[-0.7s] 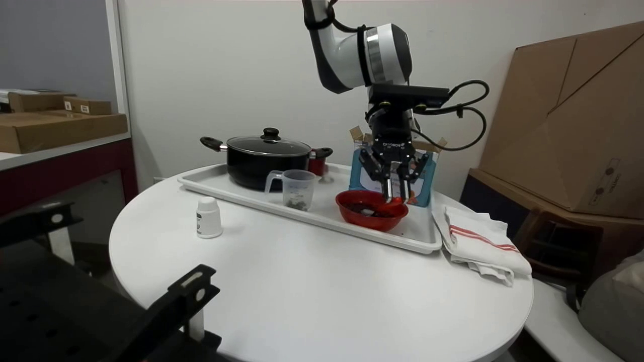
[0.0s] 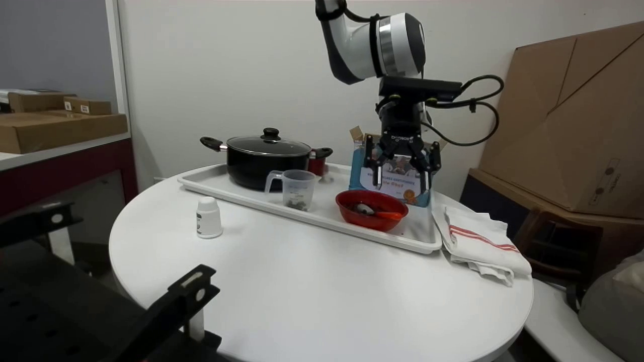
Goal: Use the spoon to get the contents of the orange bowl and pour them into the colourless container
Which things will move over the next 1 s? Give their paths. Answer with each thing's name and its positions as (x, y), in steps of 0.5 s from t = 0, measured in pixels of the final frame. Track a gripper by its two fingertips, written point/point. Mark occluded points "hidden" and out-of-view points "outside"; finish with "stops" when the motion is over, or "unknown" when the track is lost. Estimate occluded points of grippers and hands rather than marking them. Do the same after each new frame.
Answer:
gripper: (423, 193)/(380, 189) (430, 129)/(382, 125) (437, 60)/(385, 64)

